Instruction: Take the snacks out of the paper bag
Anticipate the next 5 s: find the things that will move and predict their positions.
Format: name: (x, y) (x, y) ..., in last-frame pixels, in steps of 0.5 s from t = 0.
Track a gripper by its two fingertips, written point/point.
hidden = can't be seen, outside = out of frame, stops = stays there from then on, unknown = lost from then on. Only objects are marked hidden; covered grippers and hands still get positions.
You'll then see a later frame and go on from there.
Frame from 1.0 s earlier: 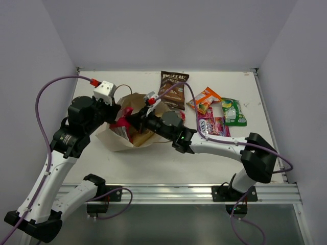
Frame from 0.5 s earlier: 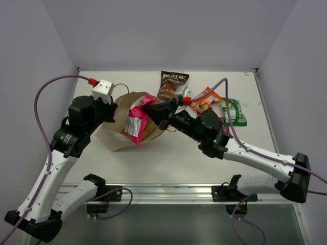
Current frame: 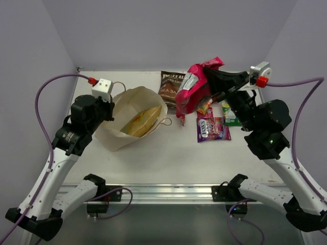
paper bag: (131, 118) (130, 118) (131, 118) (131, 118) (132, 120) (134, 122) (135, 123) (136, 124) (134, 123) (129, 117) (125, 113)
large pink snack bag: (196, 88) (209, 75) (202, 75) (189, 73) (189, 68) stops
yellow and teal chip bag: (142, 121) (141, 120) (142, 121) (142, 121) (143, 124) (139, 130) (139, 129) (138, 128) (136, 125) (148, 112) (181, 91)
robot's left gripper: (113, 104)/(113, 104) (114, 105)/(114, 105) (116, 107)/(116, 107) (116, 107)/(116, 107) (116, 106)/(116, 106) (122, 104)/(122, 104) (126, 105)/(126, 105) (127, 106)/(127, 106) (125, 107)/(125, 107) (119, 104)/(119, 104) (112, 102)/(112, 102)
robot's right gripper: (203, 67)/(203, 67) (216, 62)/(216, 62) (206, 60)/(206, 60) (190, 83)/(199, 79) (183, 82)/(197, 73) (154, 123)/(157, 102) (149, 143)/(147, 124) (145, 134)/(145, 127) (144, 121)/(144, 121) (163, 107)/(163, 107) (210, 73)/(210, 73)

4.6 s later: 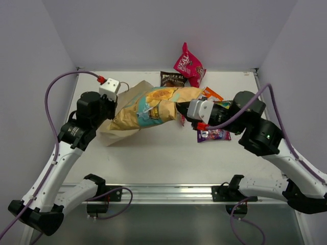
paper bag: (126, 114) (125, 113) (124, 112) (124, 112) (122, 105) (119, 84) (98, 78) (88, 84) (83, 88) (81, 89) (79, 89)
yellow and teal chip bag: (152, 108) (188, 86) (220, 73) (241, 85) (239, 91) stops
robot's left gripper: (116, 103)/(116, 103) (111, 101)/(111, 101) (112, 102)/(112, 102) (111, 101)/(111, 101) (112, 97)/(112, 97) (102, 69)/(102, 69) (80, 68)/(81, 68) (69, 76)/(75, 72) (53, 78)/(68, 69) (48, 84)/(67, 73) (53, 86)/(77, 79)
robot's right gripper: (170, 102)/(170, 101) (218, 64)/(219, 64) (222, 69)/(222, 69) (234, 79)/(245, 80) (217, 76)/(236, 75) (214, 100)/(231, 93) (212, 108)/(227, 100) (210, 110)/(226, 101) (209, 111)/(225, 102) (211, 111)/(227, 102) (239, 110)/(263, 102)

